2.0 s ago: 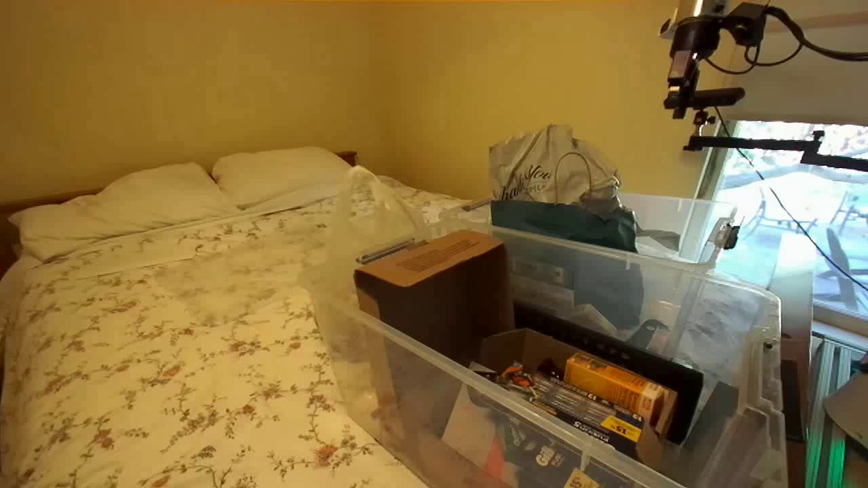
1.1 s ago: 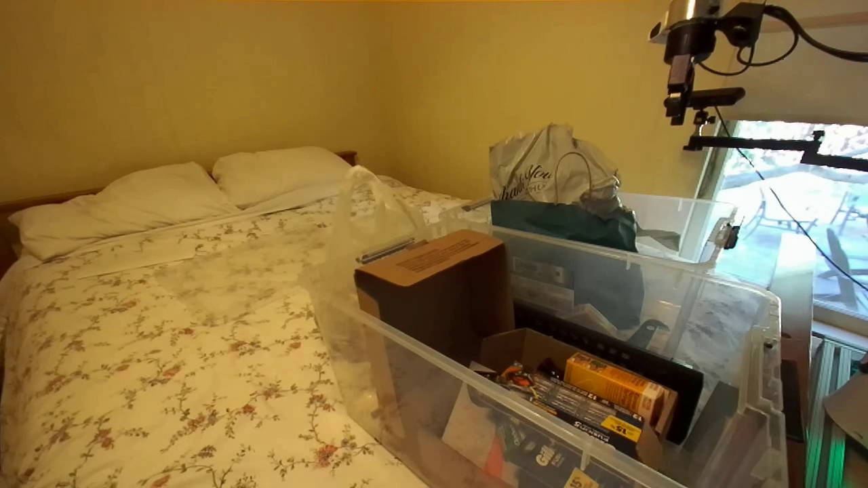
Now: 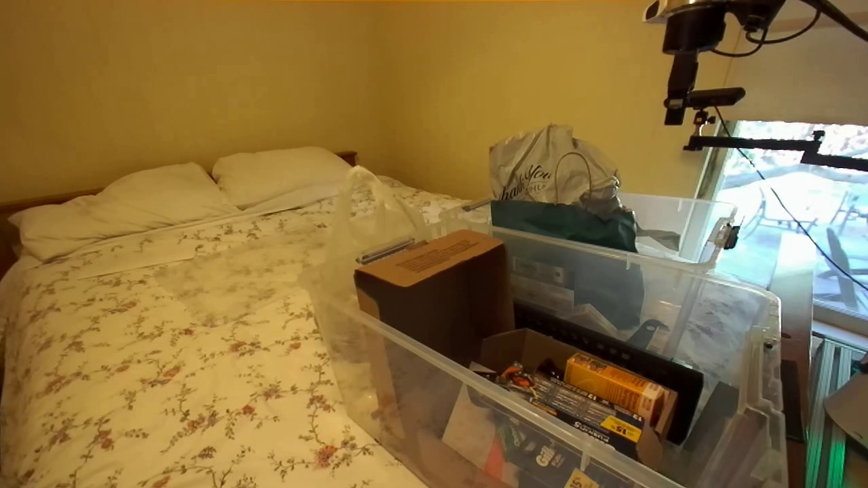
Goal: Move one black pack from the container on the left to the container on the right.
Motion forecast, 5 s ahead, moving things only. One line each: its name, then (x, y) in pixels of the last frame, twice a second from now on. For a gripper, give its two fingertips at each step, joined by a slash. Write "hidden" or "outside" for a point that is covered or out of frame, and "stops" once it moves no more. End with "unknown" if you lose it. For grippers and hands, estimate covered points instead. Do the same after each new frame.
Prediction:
gripper: (675, 125)/(671, 125) (680, 147)/(696, 161) (679, 156)/(694, 173) (660, 216)/(664, 248) (606, 272)/(595, 304) (603, 293)/(586, 328) (595, 383)/(576, 432) (575, 402)/(553, 454) (556, 385)/(528, 432) (565, 360)/(534, 403) (594, 333)/(564, 371)

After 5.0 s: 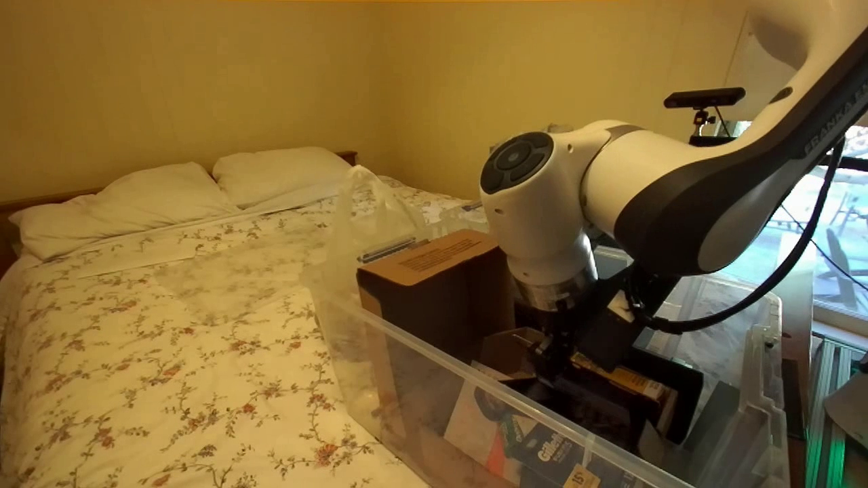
black Canon ink pack: (579, 401) (587, 389) (596, 377) (607, 284) (609, 233) (598, 168) (587, 145) (568, 162) (530, 184) (517, 188) (519, 206)
gripper: (594, 333)/(564, 371) (592, 357)/(581, 372) (586, 361)/(585, 363) (602, 269)/(601, 271) (608, 218)/(607, 219) (585, 144)/(584, 145) (594, 127)/(594, 128) (567, 159)/(567, 159) (529, 178)/(528, 179) (518, 181)/(518, 182) (522, 194)/(521, 195)

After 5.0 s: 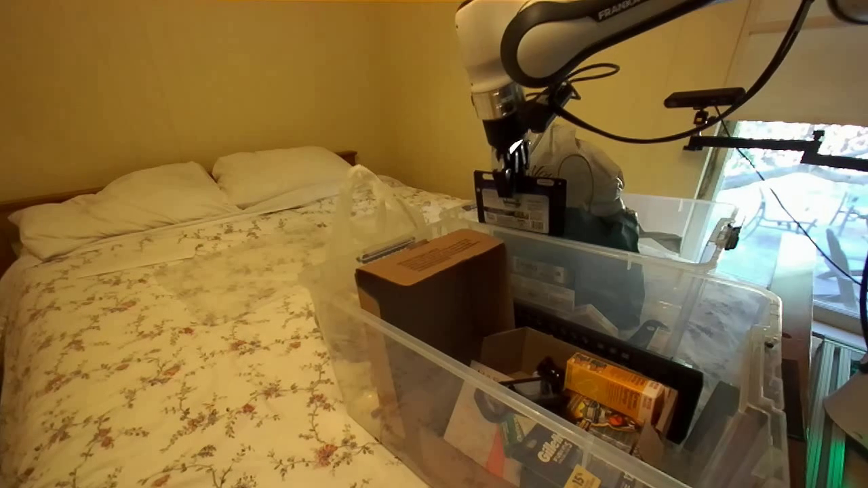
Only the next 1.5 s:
gripper: (522, 194)/(521, 195) (540, 222)/(535, 229) (530, 175)/(514, 190) (540, 162)/(526, 182)

